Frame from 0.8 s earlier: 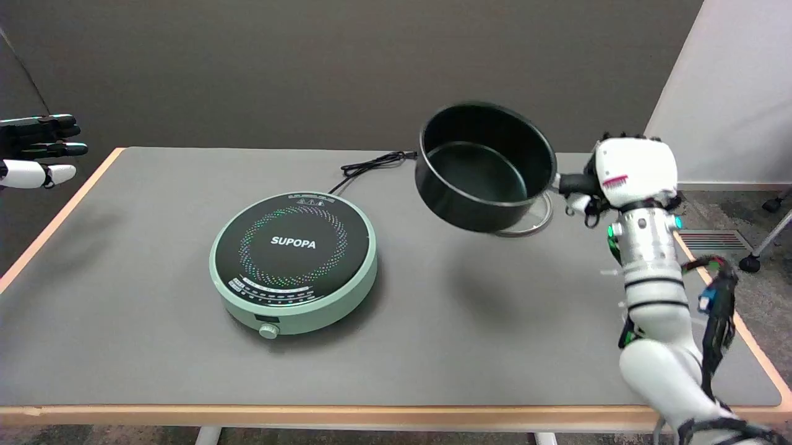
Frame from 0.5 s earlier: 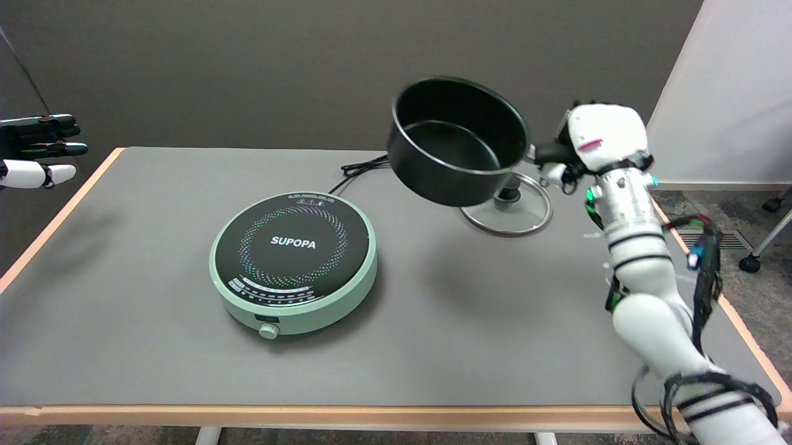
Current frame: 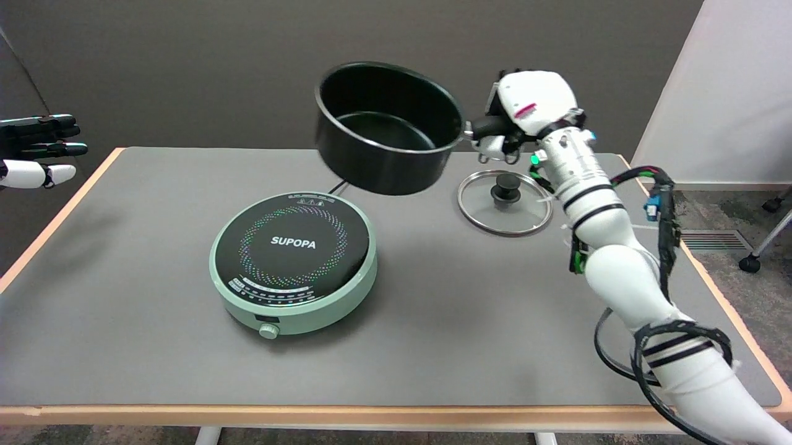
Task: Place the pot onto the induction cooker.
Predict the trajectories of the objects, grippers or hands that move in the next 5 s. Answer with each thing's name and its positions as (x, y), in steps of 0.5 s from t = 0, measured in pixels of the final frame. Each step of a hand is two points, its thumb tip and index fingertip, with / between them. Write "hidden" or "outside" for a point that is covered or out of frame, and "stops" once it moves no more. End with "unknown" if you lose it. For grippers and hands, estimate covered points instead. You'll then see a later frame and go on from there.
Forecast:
black saucepan: (397, 129) (325, 152) (283, 181) (272, 207) (277, 222) (279, 226) stops
right robot hand: (480, 145)/(489, 121) (420, 158)/(421, 131) (381, 177)/(379, 151) (367, 196)/(363, 171) (368, 209)/(363, 184) (369, 215)/(363, 189) (369, 216)/(363, 187) (370, 215)/(363, 180) (377, 227)/(360, 160) (395, 242)/(355, 118) (424, 223)/(381, 70)

